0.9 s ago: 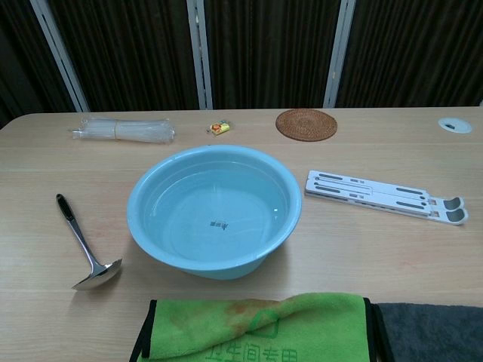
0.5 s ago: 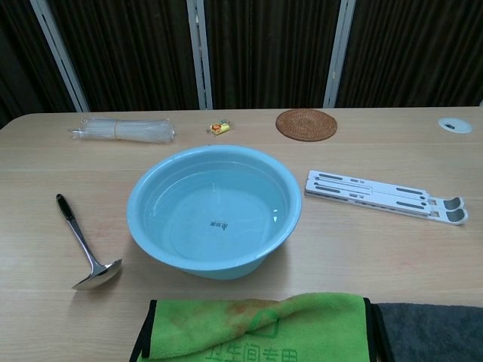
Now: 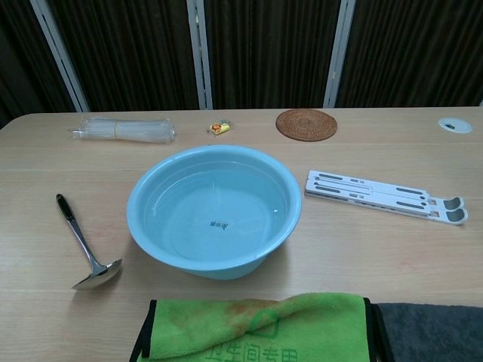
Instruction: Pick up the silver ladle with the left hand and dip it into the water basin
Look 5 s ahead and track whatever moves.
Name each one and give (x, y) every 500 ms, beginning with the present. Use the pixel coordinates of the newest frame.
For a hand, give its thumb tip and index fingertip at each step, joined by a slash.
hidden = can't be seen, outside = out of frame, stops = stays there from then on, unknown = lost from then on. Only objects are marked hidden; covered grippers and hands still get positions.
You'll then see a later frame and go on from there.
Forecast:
silver ladle with black handle: (87, 250) (87, 250) (87, 250) (87, 250) (87, 250) (87, 250) (86, 250) (82, 253) (69, 260) stops
left robot hand: outside (0, 189)/(7, 173) (34, 203)/(51, 189) (72, 219)/(85, 208) (69, 232)/(79, 223) (69, 237)/(80, 224) (68, 241)/(79, 226) (63, 247)/(73, 235) (39, 249)/(48, 240) (46, 253)/(57, 243) (48, 253)/(53, 247)

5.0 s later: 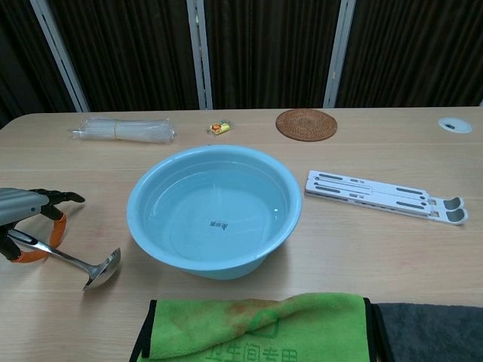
silver ladle with black handle: (69, 259) (66, 252) (61, 280) (51, 289) (49, 289) (72, 236) (108, 175) (154, 173) (176, 179) (197, 189) (197, 194)
left robot hand: (48, 253)/(53, 247) (35, 246)/(40, 238) (16, 260)/(21, 252) (2, 266)/(5, 257) (0, 264)/(0, 255) (19, 213)/(24, 204) (67, 163)/(72, 155) (115, 159)/(118, 151) (141, 164)/(143, 157) (163, 173)/(165, 166) (160, 177)/(161, 170)

